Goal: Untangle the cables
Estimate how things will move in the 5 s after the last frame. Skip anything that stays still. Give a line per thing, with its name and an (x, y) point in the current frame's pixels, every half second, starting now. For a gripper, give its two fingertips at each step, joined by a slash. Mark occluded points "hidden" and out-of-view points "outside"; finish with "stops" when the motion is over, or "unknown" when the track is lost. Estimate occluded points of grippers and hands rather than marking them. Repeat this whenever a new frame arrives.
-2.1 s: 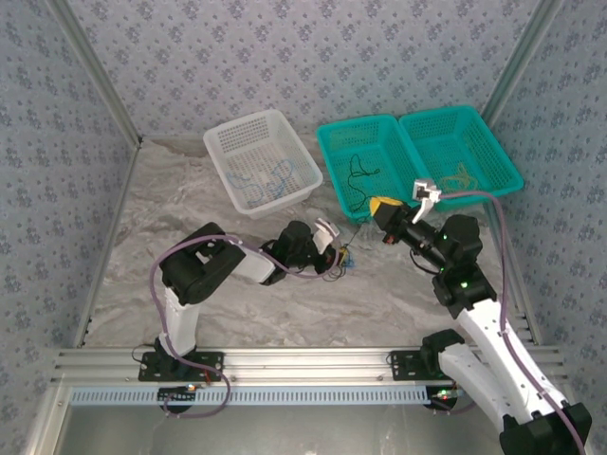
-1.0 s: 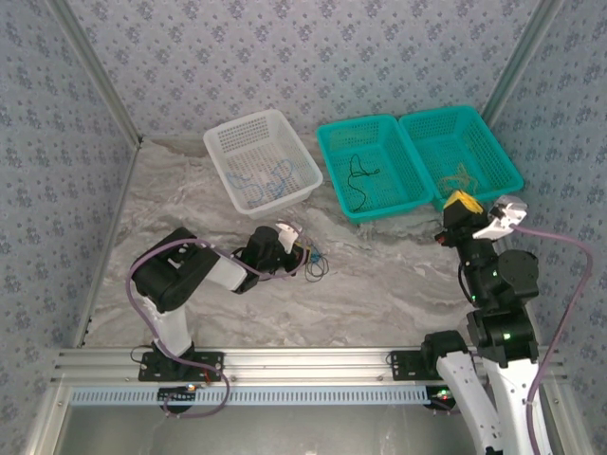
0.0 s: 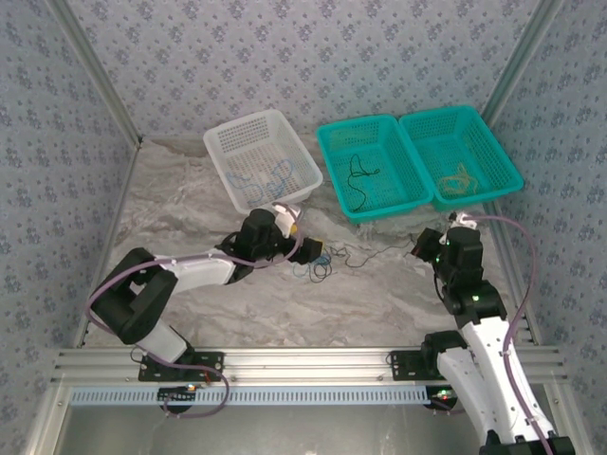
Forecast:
black cable: (367, 254) (376, 258) (381, 260) (379, 259) (376, 244) (376, 211) (378, 190) (379, 169) (364, 190) stops
blue cable: (316, 263) (322, 259) (315, 262) (301, 269) (301, 269) (301, 269) (301, 268) (301, 267) (304, 258) (313, 248) (319, 243)
black cable: (320, 268) (322, 267) (318, 269) (310, 273) (310, 274) (310, 273) (310, 272) (310, 272) (311, 269) (314, 262) (319, 255)
robot's left gripper: (299, 228)/(322, 242) (322, 223)/(349, 232) (275, 248)/(301, 252) (281, 251)/(300, 251) (307, 250)/(311, 250) (306, 243)/(306, 243) (304, 242)/(304, 242) (304, 239)/(304, 239) (315, 228)/(315, 228) (324, 210)/(324, 210) (330, 216)/(330, 216)
robot's right gripper: (425, 231)/(426, 232) (454, 244)/(454, 244) (454, 243)/(454, 243) (448, 240)/(449, 240) (417, 236)/(418, 236) (406, 147)/(407, 147) (398, 84)/(398, 84) (390, 115)/(398, 115) (364, 171)/(398, 166) (340, 243)/(365, 232) (320, 235)/(345, 226)

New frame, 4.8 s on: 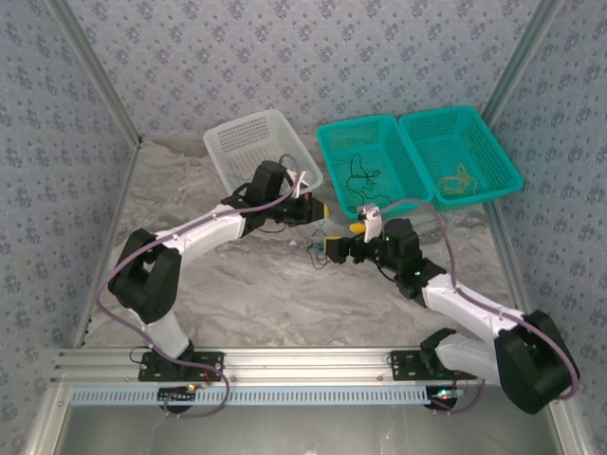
blue cable: (318, 243) (321, 243) (322, 243) (323, 243) (326, 244) (326, 243) (327, 240) (335, 248) (352, 260) stops
black cable: (319, 255) (320, 255) (320, 255) (320, 255) (323, 254) (323, 254) (324, 254) (328, 256) (342, 266) (343, 265) (344, 261)
robot's left gripper: (328, 214)/(328, 214) (331, 216)/(331, 216) (332, 212)/(332, 212) (332, 212)/(332, 212) (330, 213)/(331, 212) (309, 210)/(317, 207) (276, 208)/(297, 203) (290, 227)/(315, 239) (312, 247)/(327, 261) (326, 262)/(339, 272) (328, 262)/(338, 270)
robot's right gripper: (325, 239)/(349, 228) (314, 235)/(339, 223) (312, 223)/(329, 215) (321, 222)/(322, 222) (320, 223)/(321, 222) (323, 222)/(323, 222) (326, 220)/(326, 220) (342, 222)/(343, 223) (355, 236)/(356, 237) (358, 240)/(359, 240) (359, 240)/(359, 240)

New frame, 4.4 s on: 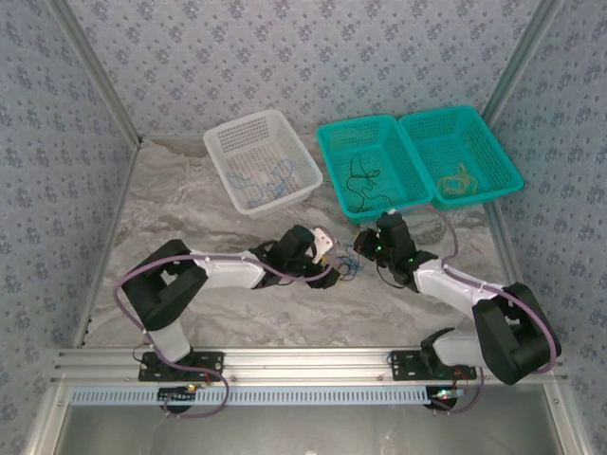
black cable: (343, 265) (344, 261) (344, 257) (344, 251) (341, 242) (340, 239) (335, 237) (333, 235) (332, 235) (323, 239) (304, 246)
robot's left gripper: (324, 261)/(337, 274) (327, 262)/(338, 270) (331, 265)/(332, 266) (330, 245)/(330, 245) (335, 234)/(335, 234) (334, 229)/(334, 229) (324, 228)/(324, 228) (320, 226)/(320, 226) (320, 227)/(320, 227) (315, 227)/(315, 227) (276, 247)/(276, 247)
robot's right gripper: (358, 239)/(359, 239) (358, 240)/(359, 240) (361, 241)/(362, 241) (366, 244)/(375, 250) (353, 236)/(373, 241) (348, 237)/(368, 239) (355, 245)/(376, 249) (369, 272)/(380, 274) (370, 273)/(375, 274) (372, 256)/(373, 256) (392, 224)/(392, 225)

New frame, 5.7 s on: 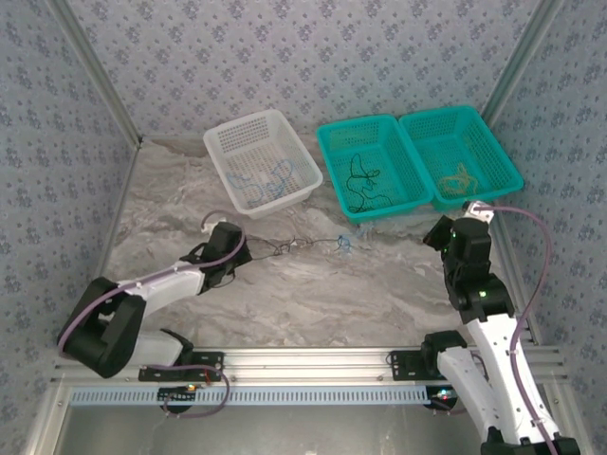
blue cable: (365, 238) (379, 232) (379, 228) (374, 228) (351, 233) (327, 209) (326, 212) (326, 215) (325, 217) (328, 222) (341, 224)
black cable: (287, 246) (268, 249) (250, 243) (233, 239) (223, 238) stops
robot's left gripper: (240, 249)/(240, 249) (183, 271)/(183, 271) (191, 272)/(192, 271) (248, 237)/(273, 233) (287, 231)/(306, 245) (303, 237)/(317, 247) (310, 234)/(325, 242) (318, 235)/(328, 243) (320, 239)/(329, 246) (323, 243)/(326, 245) (315, 255)/(315, 256)
robot's right gripper: (445, 219)/(446, 219) (487, 233)/(487, 233) (474, 223)/(475, 223) (412, 195)/(413, 195) (371, 190)/(372, 190) (356, 184)/(357, 184) (348, 184)/(348, 184) (348, 181)/(348, 181) (349, 180)/(349, 180) (349, 180)/(350, 179) (416, 165)/(417, 165)

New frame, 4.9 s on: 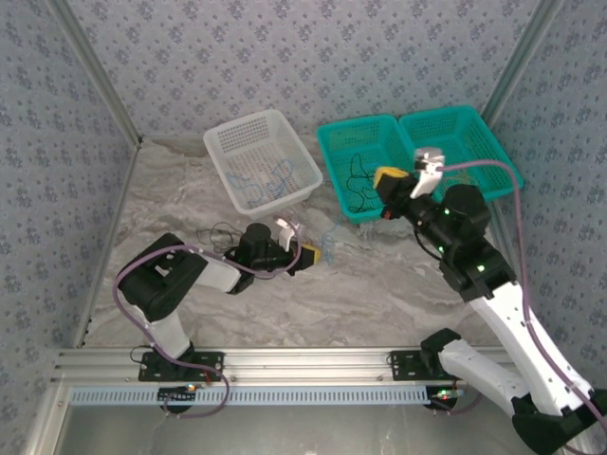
blue cable: (334, 229) (359, 210) (334, 201) (285, 179) (271, 175) (270, 178) (269, 181) stops
black cable: (223, 238) (223, 238) (223, 238) (223, 238) (223, 238) (223, 238) (223, 238) (223, 238) (224, 238) (228, 230) (236, 214)
robot's left gripper: (319, 252)/(320, 253) (279, 232)/(279, 232) (203, 211)/(203, 211) (210, 182)/(210, 182) (223, 142)/(223, 142) (233, 139)/(238, 136) (220, 164)/(251, 157) (198, 220)/(226, 214) (207, 232)/(219, 229) (210, 230)/(219, 227) (214, 218)/(214, 218)
robot's right gripper: (379, 171)/(380, 171) (496, 179)/(497, 180) (493, 187)/(494, 187) (373, 152)/(373, 152) (303, 126)/(303, 126) (281, 142)/(310, 136) (326, 158)/(361, 155) (361, 169)/(397, 174) (365, 166)/(400, 173) (367, 166)/(402, 174) (370, 172)/(405, 179)

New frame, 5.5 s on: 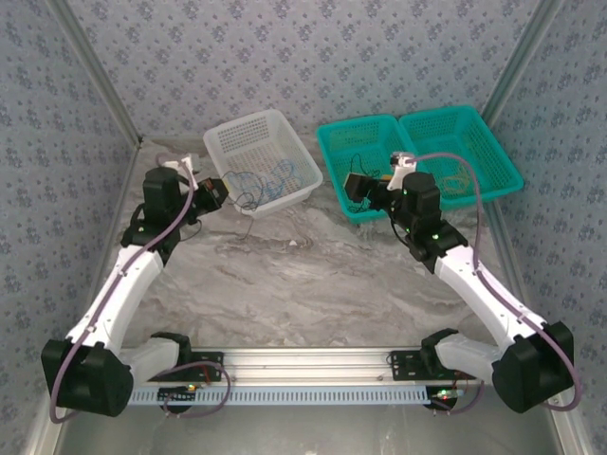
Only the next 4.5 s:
black cable: (245, 197) (289, 187) (291, 181) (293, 180) (318, 175) (340, 174) (354, 170) (364, 170) (368, 176) (372, 181)
robot's left gripper: (226, 185)/(226, 185) (263, 170)/(263, 170) (269, 166)/(269, 166) (271, 165)/(271, 165) (249, 182)/(249, 182) (248, 184)/(248, 184) (290, 168)/(290, 168) (332, 151)/(332, 151) (357, 142)/(357, 142) (354, 152)/(365, 153)
robot's right gripper: (351, 175)/(381, 178) (309, 208)/(332, 195) (291, 220)/(311, 202) (290, 199)/(298, 194) (373, 172)/(374, 172) (401, 182)/(402, 182) (401, 185)/(402, 186) (410, 182)/(411, 182) (400, 171)/(401, 171) (393, 171)/(399, 174)

